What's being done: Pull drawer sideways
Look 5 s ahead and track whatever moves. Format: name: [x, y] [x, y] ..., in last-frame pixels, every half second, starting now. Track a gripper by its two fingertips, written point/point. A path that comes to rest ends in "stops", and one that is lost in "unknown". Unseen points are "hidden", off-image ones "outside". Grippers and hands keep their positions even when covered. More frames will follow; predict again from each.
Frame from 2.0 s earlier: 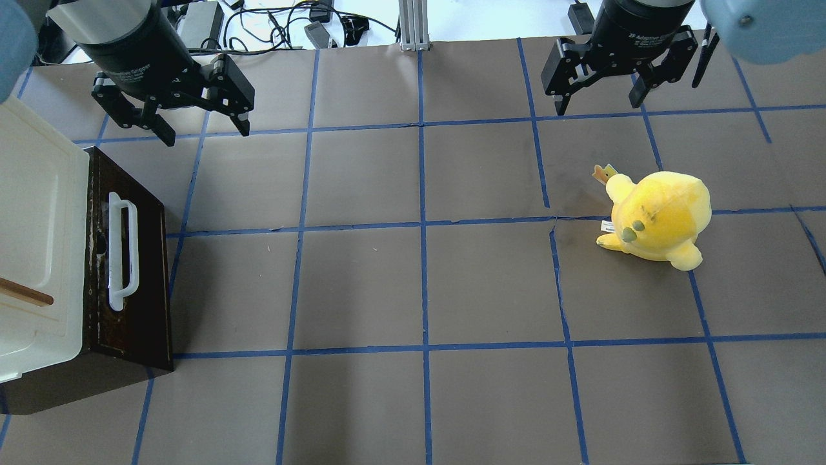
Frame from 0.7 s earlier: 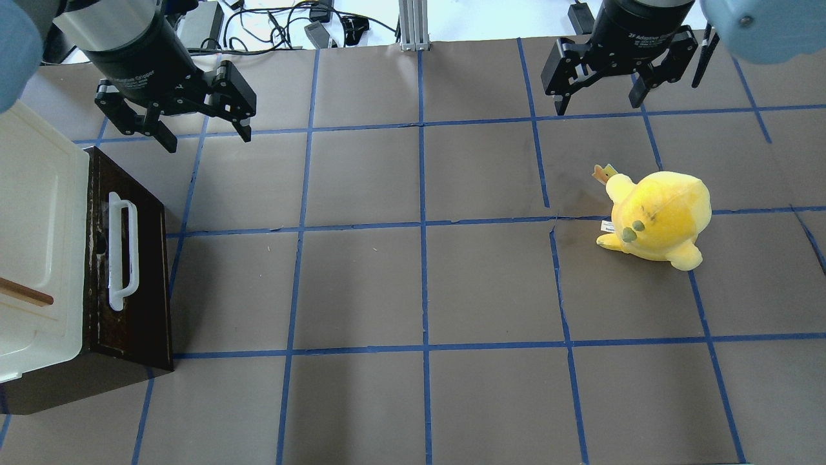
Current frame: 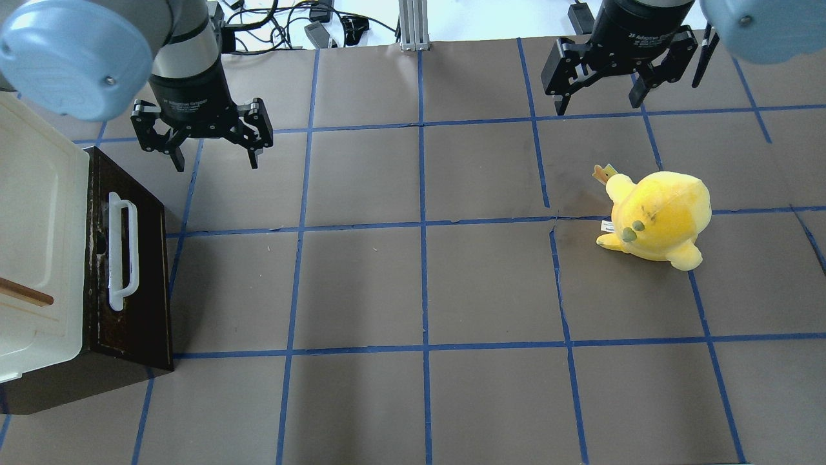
robot's left gripper: [185, 169]/[252, 166] [177, 181]/[239, 192] [166, 209]/[218, 228] [158, 221]/[203, 247] [155, 223]/[197, 250] [140, 220]/[181, 248] [120, 221]/[163, 248] [117, 220]/[158, 248] [120, 229]/[143, 244] [120, 232]/[139, 243] [121, 236]/[137, 245]

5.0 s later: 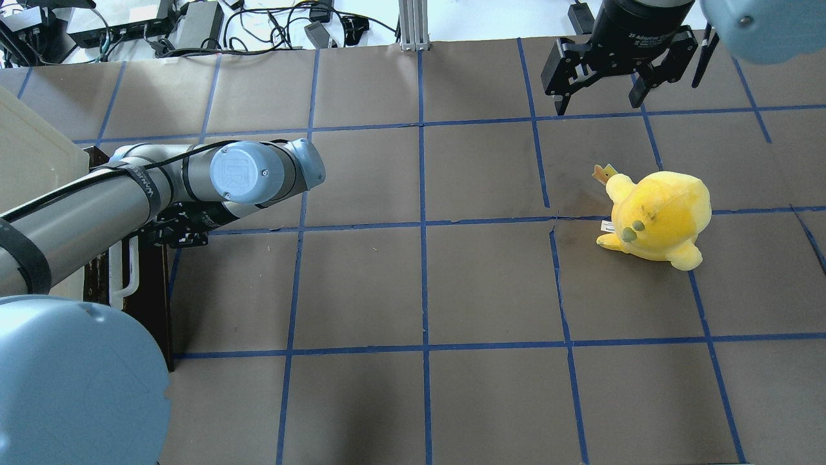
dark wooden drawer with white handle: [108, 258] [108, 258] [108, 258] [109, 257] [110, 256] [112, 256] [115, 256] [118, 256] [120, 256] stops
robot's left gripper: [121, 237]/[137, 246] [120, 243]/[131, 248] [124, 243]/[133, 249] [125, 242]/[135, 247] [127, 240]/[136, 246] [131, 239]/[140, 244] [134, 238]/[143, 244] [141, 237]/[150, 243] [147, 236]/[156, 242] [151, 236]/[159, 242] [159, 234]/[167, 241]

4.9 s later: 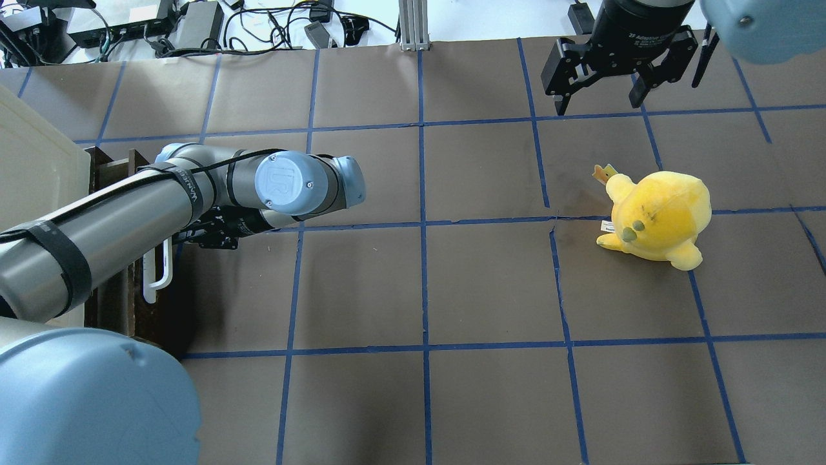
robot's left gripper: [158, 235]/[166, 241] [160, 234]/[168, 240] [160, 234]/[168, 240] [161, 232]/[169, 238] [164, 233]/[172, 239] [168, 231]/[176, 238] [169, 231]/[177, 237] [173, 231]/[181, 237] [174, 230]/[182, 236] stops

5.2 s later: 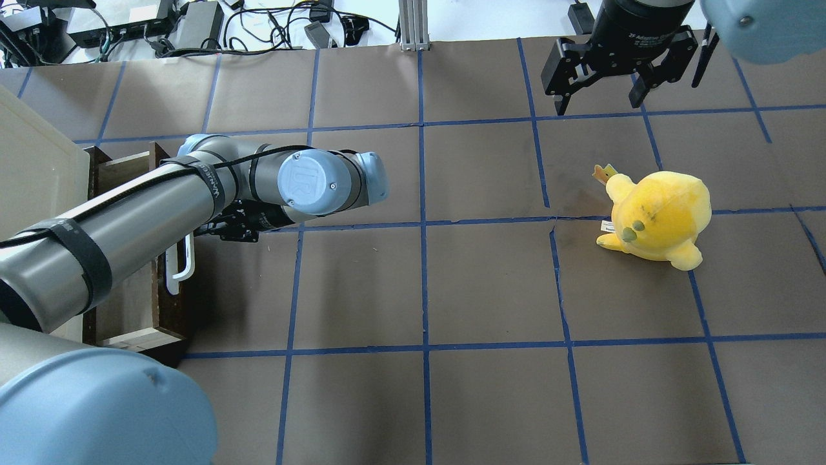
robot's left gripper: [179, 226]/[187, 232] [183, 225]/[191, 231] [185, 222]/[192, 228] [186, 222]/[194, 228] [192, 222]/[200, 228] [198, 220]/[205, 227] [190, 211]/[216, 231] [206, 202]/[253, 223] [218, 174]/[280, 193] [205, 170]/[274, 172] [188, 164]/[256, 158]

